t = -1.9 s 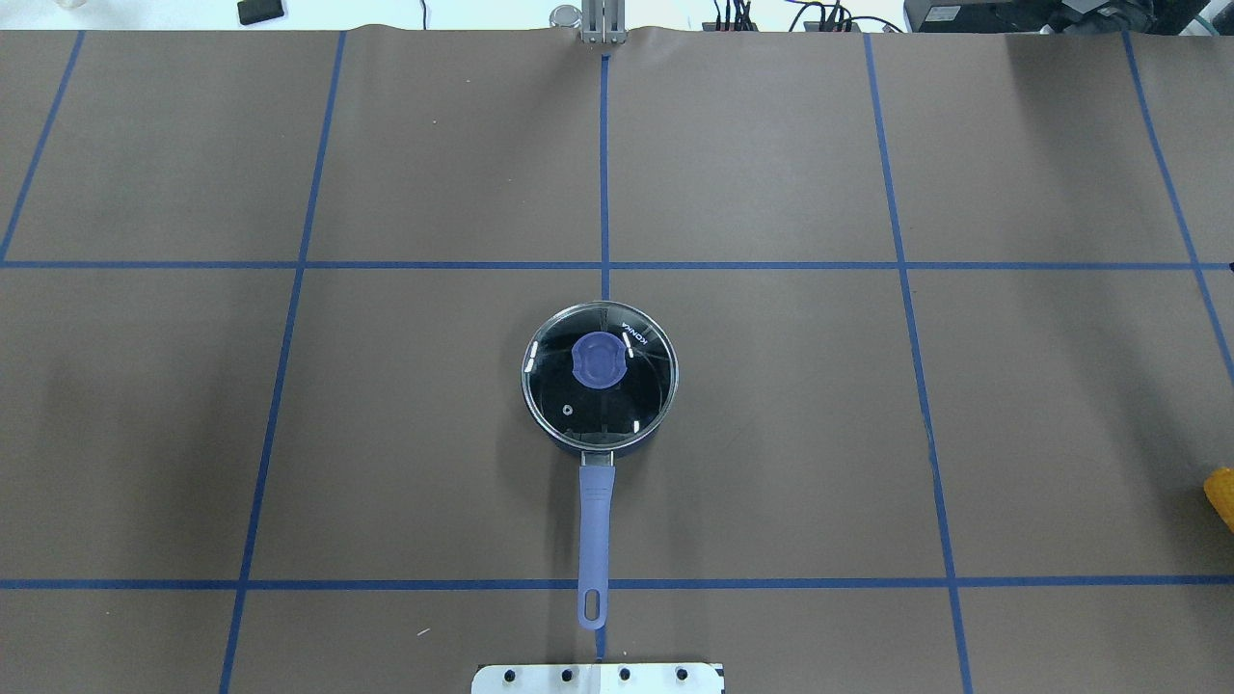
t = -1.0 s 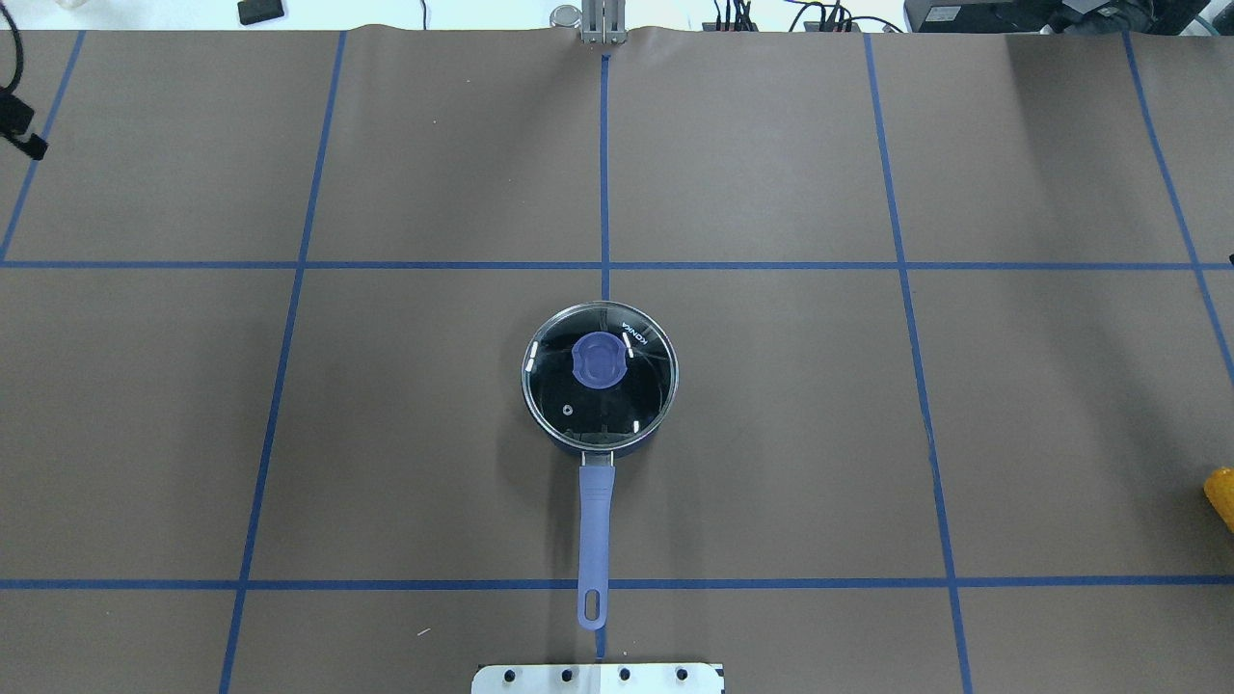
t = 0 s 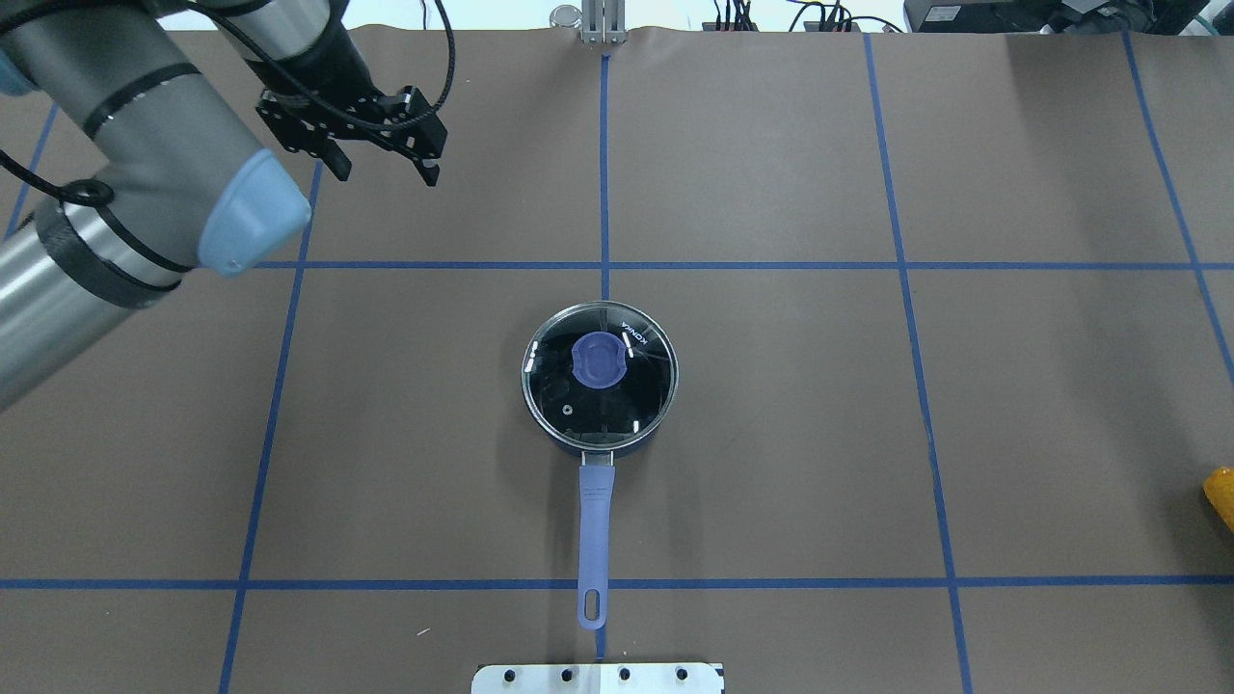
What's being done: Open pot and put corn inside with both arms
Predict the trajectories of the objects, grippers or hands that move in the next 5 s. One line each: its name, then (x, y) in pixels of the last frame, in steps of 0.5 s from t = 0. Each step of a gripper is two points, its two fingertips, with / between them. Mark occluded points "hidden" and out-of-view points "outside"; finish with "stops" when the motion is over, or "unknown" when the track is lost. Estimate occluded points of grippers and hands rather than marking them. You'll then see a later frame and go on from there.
yellow corn cob: (1232, 505) (1232, 505) (1232, 505) (1232, 505) (1232, 505) (1232, 505) (1232, 505) (1232, 505) (1229, 504) (1227, 503) (1209, 494)
robot's left gripper: (349, 175)/(430, 180) (458, 219)/(539, 226) (494, 237)/(577, 245) (501, 250)/(582, 260) (499, 255)/(581, 265) (498, 265)/(579, 276) (507, 287)/(587, 300) stops
robot's right gripper: outside outside outside outside outside outside outside outside outside outside (1219, 516)/outside

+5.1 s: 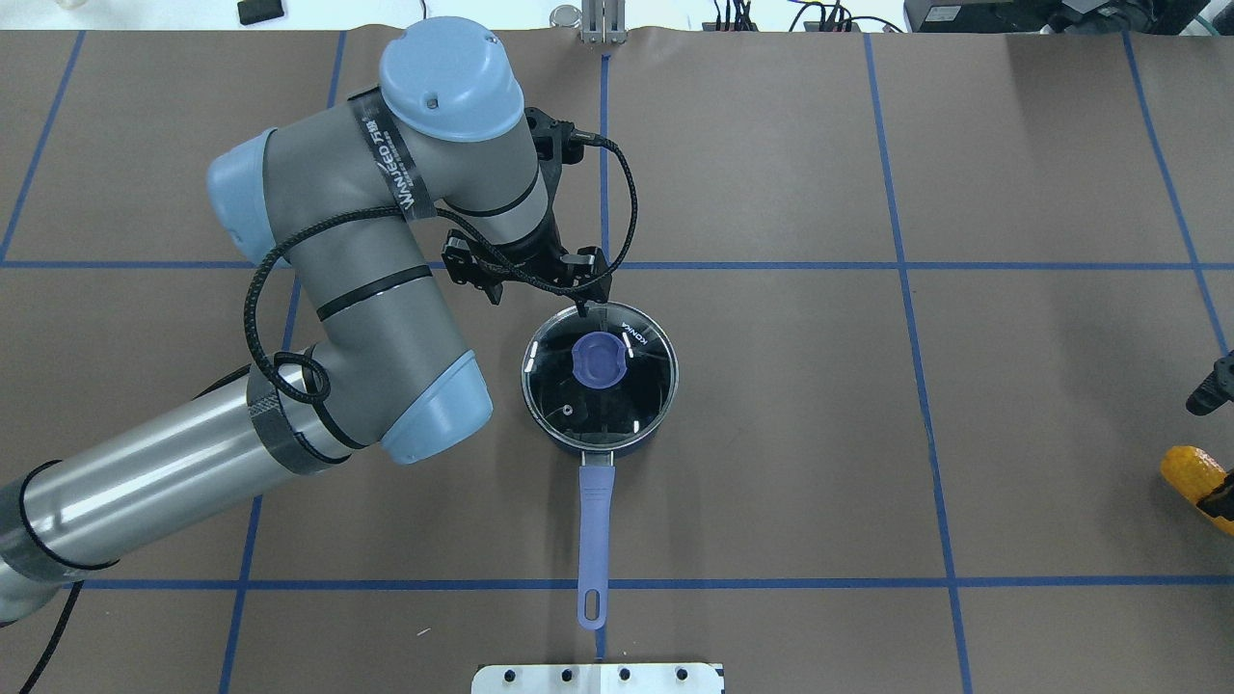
yellow corn cob: (1205, 492) (1184, 476) (1124, 412) (1116, 403) (1114, 401) stops
robot's left gripper: (503, 296)/(583, 308) (528, 326)/(608, 339) (550, 347)/(629, 362) (560, 360)/(639, 377) (566, 365)/(641, 381) (570, 365)/(643, 380) (570, 361)/(641, 376) (566, 350)/(636, 364) (569, 344)/(638, 357) (573, 347)/(631, 357) (575, 349)/(625, 358)
robot's right gripper: (1212, 512)/(1231, 489) (1168, 483)/(1186, 462) (1116, 426)/(1136, 406) (1108, 414)/(1127, 394) stops

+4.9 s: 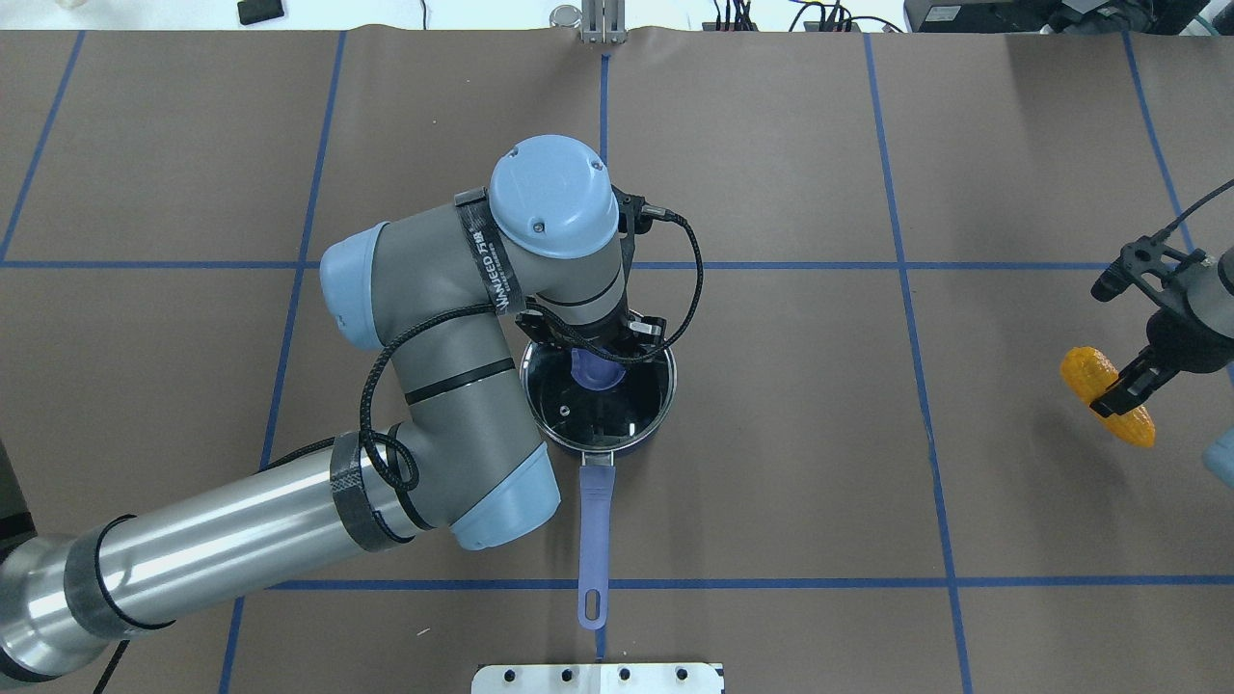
glass lid with blue knob: (598, 374) (592, 370) (570, 347) (528, 321) (458, 289) (389, 266) (332, 254) (269, 258) (209, 271) (175, 301) (165, 317)
yellow corn cob: (1107, 397) (1100, 391) (1057, 357) (971, 319) (846, 313) (731, 342) (644, 358) (605, 373) (573, 391) (581, 393) (586, 391)
robot's left gripper: (575, 349)/(625, 358) (567, 340)/(618, 349) (546, 315)/(597, 323) (501, 289)/(551, 298) (431, 258)/(479, 269) (363, 231)/(409, 243) (308, 223)/(351, 238) (248, 223)/(290, 240) (185, 241)/(225, 259) (150, 274)/(188, 292) (144, 288)/(180, 306)
robot's right gripper: (1100, 410)/(1119, 390) (1094, 409)/(1113, 389) (1050, 372)/(1070, 352) (956, 323)/(978, 305) (830, 324)/(857, 309) (706, 351)/(740, 339) (624, 365)/(659, 354) (589, 365)/(633, 351) (577, 364)/(652, 341) (599, 325)/(673, 305) (652, 308)/(722, 284)

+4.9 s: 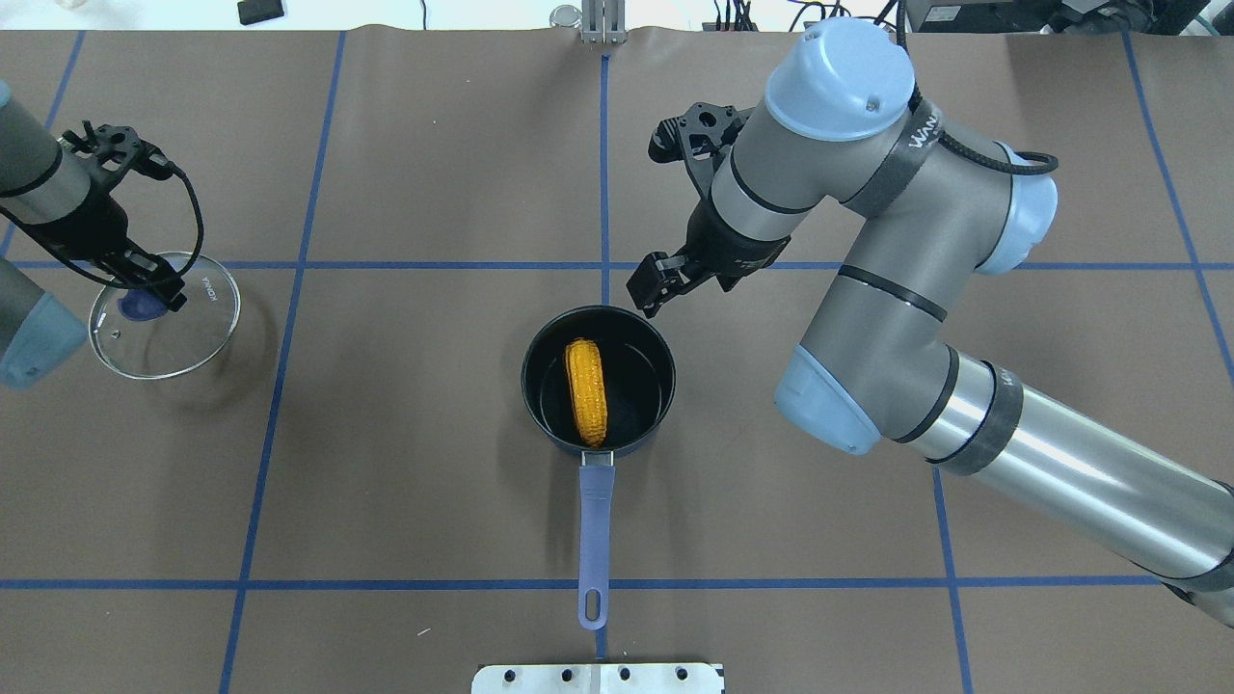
glass lid with blue knob: (164, 316) (170, 322) (175, 328) (176, 330) (177, 331) (187, 334) stops
robot's left gripper: (143, 287)/(180, 305) (151, 295)/(186, 312) (155, 300)/(189, 316) (154, 303)/(189, 319) (156, 305)/(191, 320) (146, 298)/(196, 321) (140, 275)/(194, 298) (35, 181)/(96, 201) outside outside outside
robot's right gripper: (647, 309)/(718, 285) (663, 308)/(732, 282) (670, 306)/(739, 280) (674, 303)/(743, 277) (676, 303)/(745, 278) (678, 300)/(746, 275) (699, 268)/(768, 245) (785, 226)/(855, 204) (906, 202)/(980, 188) (1152, 232)/(1232, 221) outside

